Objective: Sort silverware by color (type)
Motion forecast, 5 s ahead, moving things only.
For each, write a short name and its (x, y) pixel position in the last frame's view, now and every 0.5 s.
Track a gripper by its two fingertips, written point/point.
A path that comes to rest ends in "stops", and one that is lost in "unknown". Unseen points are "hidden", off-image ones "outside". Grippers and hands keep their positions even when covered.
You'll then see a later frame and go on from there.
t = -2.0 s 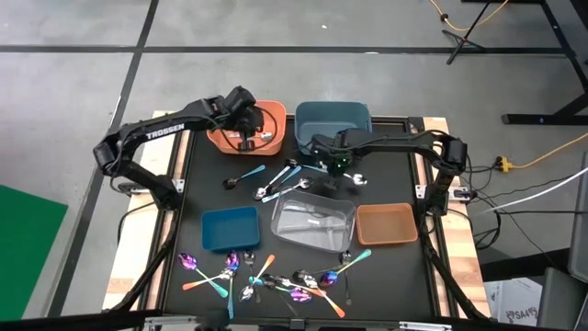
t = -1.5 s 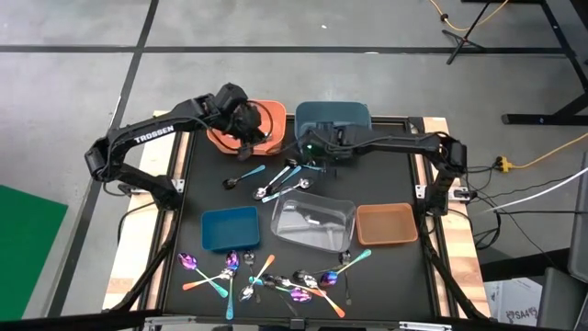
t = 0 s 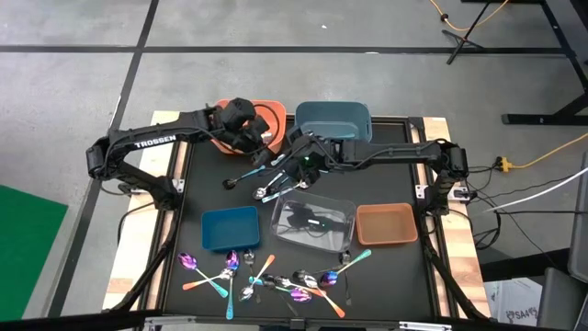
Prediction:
silver spoon: (289, 154) (288, 154) hidden hidden (277, 124) (263, 119) (252, 123) (253, 130) (253, 130) (250, 135) (247, 138)
left gripper: (272, 163)/(280, 150) (275, 162)/(280, 153) (277, 160)/(278, 156) (275, 157)/(276, 153) (265, 140)/(267, 135) (247, 129)/(248, 124) (236, 131)/(237, 127) (236, 137)/(237, 132) (236, 137)/(237, 132) (235, 141)/(239, 129) (234, 143)/(240, 128)
right gripper: (291, 155)/(289, 151) (290, 156)/(288, 151) (290, 157)/(287, 149) (292, 161)/(286, 147) (295, 163)/(290, 148) (303, 165)/(299, 150) (307, 166)/(304, 152) (308, 169)/(305, 154) stops

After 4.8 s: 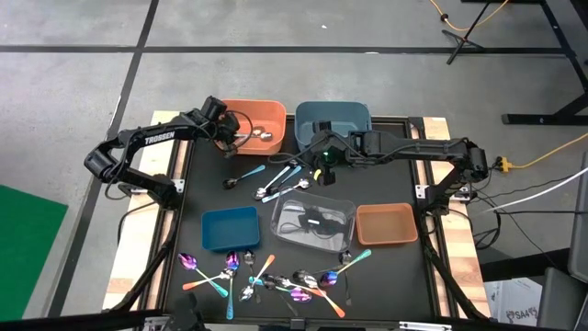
black spoon with blue handle: (244, 177) (244, 177) (244, 177) (244, 177) (244, 177) (244, 177) (244, 177) (244, 177) (245, 177) (245, 177) (260, 165)
left gripper: (234, 143)/(240, 128) (234, 143)/(240, 128) (241, 142)/(246, 127) (248, 141)/(253, 126) (248, 158)/(253, 143) (243, 170)/(250, 156) (237, 179)/(247, 166) (237, 184)/(244, 170) (239, 183)/(243, 173) (240, 181)/(242, 176) (254, 168)/(254, 164)
right gripper: (308, 169)/(305, 154) (313, 171)/(311, 156) (322, 173)/(321, 158) (330, 175)/(332, 160) (332, 173)/(334, 158) (332, 172)/(334, 157) (332, 172)/(334, 157) (332, 172)/(334, 157) (332, 172)/(334, 157) (332, 172)/(334, 157) (338, 171)/(339, 156)

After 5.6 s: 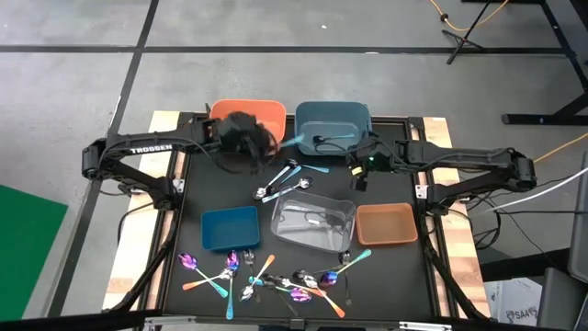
black spoon with blue handle: (282, 145) (318, 123) (334, 125) (335, 133) (332, 136) stops
left gripper: (273, 150)/(274, 146) (305, 129)/(306, 125) (321, 130)/(322, 126) (322, 137)/(323, 133) (320, 139)/(321, 135) (319, 141)/(320, 134) (318, 144)/(321, 131) (318, 145)/(322, 130) (318, 143)/(322, 127) (305, 141)/(309, 126) (284, 140)/(288, 125)

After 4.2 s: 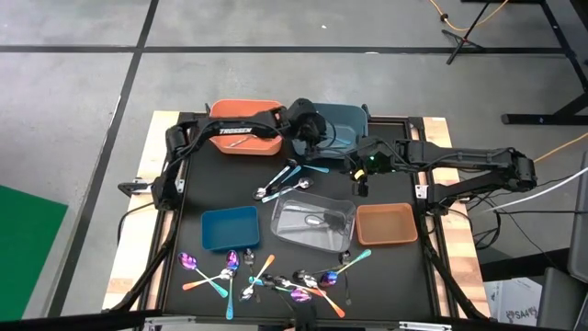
left gripper: (318, 142)/(322, 126) (297, 140)/(301, 125) (276, 139)/(280, 124) (254, 151)/(259, 136) (252, 167)/(256, 152) stops
right gripper: (345, 175)/(344, 160) (344, 175)/(343, 161) (343, 176)/(342, 162) (334, 178)/(334, 163) (323, 175)/(323, 161) (316, 177)/(316, 162) (313, 177)/(314, 163) (312, 177)/(314, 163) (312, 174)/(314, 165) stops

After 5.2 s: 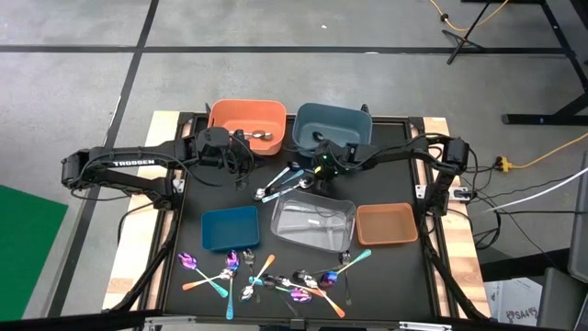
black spoon with blue handle: (310, 171) (309, 173) (309, 172) (309, 172) (309, 172) (308, 170) (308, 170) (310, 171) (316, 163) (332, 138) (336, 140)
right gripper: (315, 175)/(316, 170) (315, 178)/(317, 168) (314, 179)/(316, 166) (313, 179)/(315, 165) (311, 178)/(313, 165) (312, 174)/(313, 169) (312, 174)/(313, 169) (315, 174)/(316, 170) (323, 166)/(324, 163) (338, 142)/(338, 138) (340, 143)/(341, 140)

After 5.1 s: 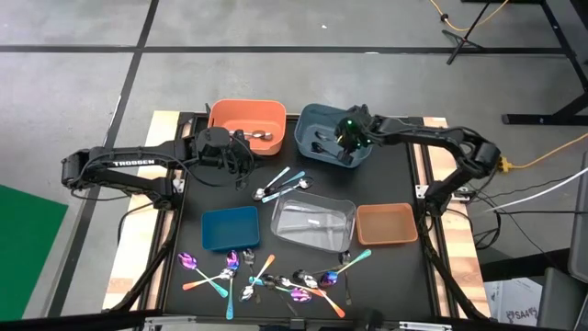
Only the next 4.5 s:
left gripper: (262, 168)/(263, 154) (263, 167)/(263, 152) (264, 166)/(264, 152) (264, 166)/(264, 152) (264, 166)/(264, 152) (264, 166)/(264, 151) (265, 164)/(264, 149) (269, 157)/(267, 143) (274, 149)/(270, 136) (277, 154)/(275, 140)
right gripper: (340, 145)/(341, 142) (338, 149)/(341, 144) (336, 154)/(342, 143) (336, 154)/(342, 143) (336, 154)/(342, 142) (337, 154)/(342, 142) (338, 154)/(344, 141) (343, 152)/(348, 138) (347, 149)/(352, 136) (348, 149)/(353, 135)

